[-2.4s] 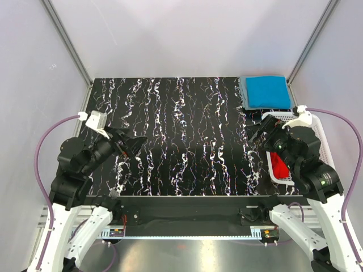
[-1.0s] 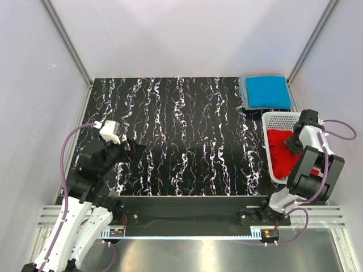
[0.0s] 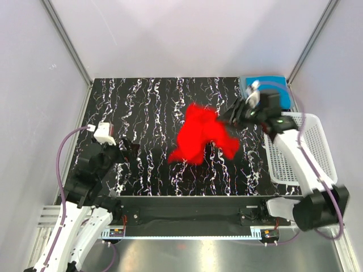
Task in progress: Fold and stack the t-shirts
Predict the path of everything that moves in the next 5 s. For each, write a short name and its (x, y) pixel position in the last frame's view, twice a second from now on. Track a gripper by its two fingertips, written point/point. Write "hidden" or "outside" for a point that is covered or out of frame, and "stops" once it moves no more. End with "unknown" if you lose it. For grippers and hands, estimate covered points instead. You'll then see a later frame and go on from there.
red t-shirt: (202, 135) (191, 153) (187, 155) (187, 155) (187, 155) (187, 155) (188, 154) (191, 152) (193, 151) stops
left gripper: (140, 145)/(133, 160) (147, 149)/(147, 163) (152, 153)/(158, 165) (133, 144)/(133, 152) (133, 143)/(127, 150) (139, 145)/(131, 153) (144, 149)/(140, 158) (150, 154)/(153, 165) (163, 162)/(167, 174) (181, 174)/(180, 185) (191, 182)/(187, 192)
right gripper: (218, 118)/(229, 126) (216, 147)/(226, 155) (206, 167)/(216, 173) (172, 179)/(179, 189) (165, 184)/(170, 193) (170, 187)/(174, 192) (185, 171)/(187, 175) (206, 143)/(207, 146) (218, 131)/(218, 135) (224, 133)/(224, 136) (230, 133)/(230, 136)

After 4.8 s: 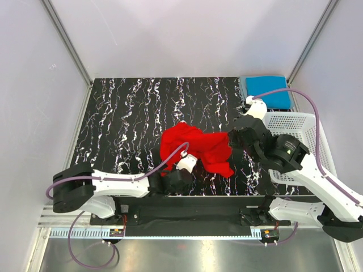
red t-shirt: (194, 151) (195, 151) (195, 151) (205, 150) (220, 153) stops
left gripper: (191, 181)/(187, 192) (192, 183)/(188, 193) (192, 184)/(189, 194) (176, 159)/(173, 170) (167, 146)/(165, 158) (185, 164)/(182, 179) (177, 166)/(176, 182) (178, 165)/(178, 181) (178, 165)/(177, 180) (177, 163)/(177, 179) (177, 163)/(177, 177)
right gripper: (229, 134)/(229, 137) (230, 133)/(231, 136) (231, 132)/(231, 135) (242, 123)/(242, 126) (255, 115)/(255, 118) (255, 125)/(256, 128) (253, 126)/(254, 129) (252, 126)/(253, 129) stops

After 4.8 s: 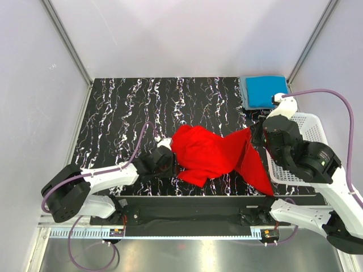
red t-shirt: (220, 156) (220, 156) (220, 156) (219, 156) (219, 154) (214, 143) (191, 121) (184, 133) (182, 103) (167, 102) (163, 161)
left gripper: (177, 163)/(177, 177) (178, 163)/(177, 177) (179, 165)/(178, 175) (179, 168)/(179, 171) (174, 156)/(172, 158) (143, 119)/(142, 121) (92, 90)/(92, 92) (106, 82)/(105, 85) (114, 56)/(113, 58) (73, 75)/(71, 77) (31, 99)/(30, 102)
right gripper: (250, 127)/(251, 130) (250, 127)/(251, 130) (249, 128)/(250, 130) (248, 128)/(249, 131) (248, 126)/(249, 129) (256, 112)/(257, 114) (282, 86)/(282, 89) (247, 74)/(248, 77) (241, 50)/(242, 52) (274, 76)/(274, 79) (291, 113)/(291, 117)

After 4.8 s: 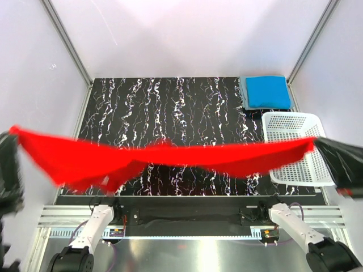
red t-shirt: (153, 159) (181, 167) (184, 154) (186, 141) (187, 137) (186, 137) (183, 130) (173, 107) (155, 106) (148, 119) (169, 139)
left gripper: (12, 131)/(11, 134) (67, 35)/(66, 38) (96, 56)/(95, 59) (125, 78)/(124, 80) (133, 89)/(132, 91) (126, 85)/(124, 87) (116, 71)/(115, 73) (91, 41)/(90, 44) (41, 34)/(41, 37) (49, 10)/(49, 12) (115, 56)/(114, 59)
right gripper: (315, 138)/(314, 142) (245, 64)/(246, 66) (235, 66)/(236, 69) (225, 69)/(227, 72) (222, 74)/(224, 76) (227, 75)/(228, 78) (232, 70)/(233, 72) (244, 52)/(245, 55) (264, 83)/(265, 86) (254, 73)/(255, 76) (231, 78)/(232, 80)

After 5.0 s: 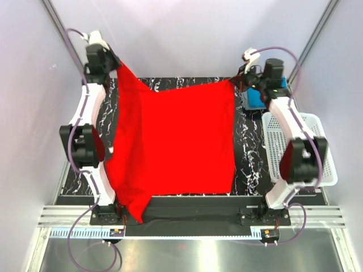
red t-shirt: (171, 141) (172, 132) (172, 130) (173, 133) (173, 136) (173, 138) stops
left gripper: (121, 62)/(119, 64) (130, 81)/(129, 84) (128, 75)/(127, 78) (126, 85)/(124, 87) (123, 95)/(121, 97) (122, 105)/(119, 108) (125, 120)/(120, 124) (129, 135)/(120, 139) (131, 138)/(122, 144) (131, 136)/(122, 143) (131, 134)/(121, 141)
right gripper: (230, 79)/(231, 82) (221, 84)/(222, 86) (222, 72)/(223, 74) (226, 78)/(227, 80) (230, 83)/(231, 85) (233, 89)/(234, 91) (231, 93)/(233, 97) (230, 97)/(233, 103) (229, 112)/(236, 115) (229, 129)/(240, 133) (229, 140)/(240, 145)

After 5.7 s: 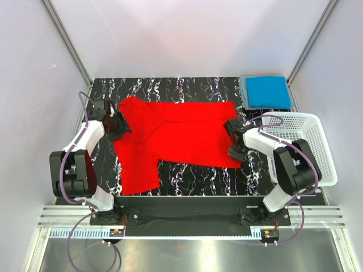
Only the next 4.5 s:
left gripper: (132, 131)/(120, 138) (136, 116)/(123, 122) (132, 119)/(122, 123) (132, 124)/(123, 128) (134, 129)/(124, 132) (132, 133)/(123, 136) (130, 137)/(122, 139) (129, 141)/(122, 143) (128, 139)/(123, 141) (128, 138)/(124, 139)
right gripper: (229, 154)/(240, 161) (222, 124)/(233, 130) (215, 123)/(227, 128) (212, 125)/(224, 129) (212, 126)/(224, 129) (216, 123)/(227, 127) (220, 121)/(231, 125) (225, 118)/(234, 123) stops

